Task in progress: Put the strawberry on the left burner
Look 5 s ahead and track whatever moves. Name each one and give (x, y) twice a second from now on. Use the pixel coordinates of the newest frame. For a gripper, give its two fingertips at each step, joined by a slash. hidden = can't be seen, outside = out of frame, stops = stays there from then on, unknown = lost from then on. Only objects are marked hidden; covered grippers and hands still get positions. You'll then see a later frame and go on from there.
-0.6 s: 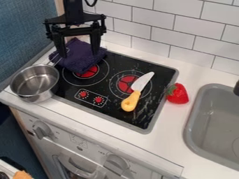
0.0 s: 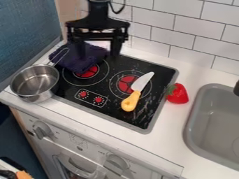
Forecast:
red toy strawberry: (177, 94) (177, 94) (177, 94) (177, 94) (178, 94) (179, 94) (177, 95) (168, 71) (128, 53) (90, 42) (81, 36)
black robot gripper: (82, 59)/(114, 59) (114, 62)/(145, 66) (146, 66)/(176, 74) (156, 77)/(186, 87) (160, 90)/(190, 97) (164, 101)/(192, 105) (162, 101)/(188, 106) (154, 77)/(178, 81) (116, 60)/(139, 61) (79, 50)/(102, 49) (71, 43)/(92, 46)

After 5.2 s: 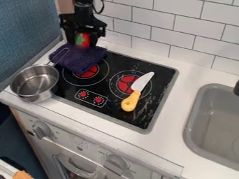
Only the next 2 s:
red toy strawberry: (82, 39) (79, 45) stops
black robot gripper: (71, 45)/(93, 48) (66, 48)/(88, 52) (63, 46)/(86, 50) (80, 40)/(106, 45) (98, 34)/(125, 39)

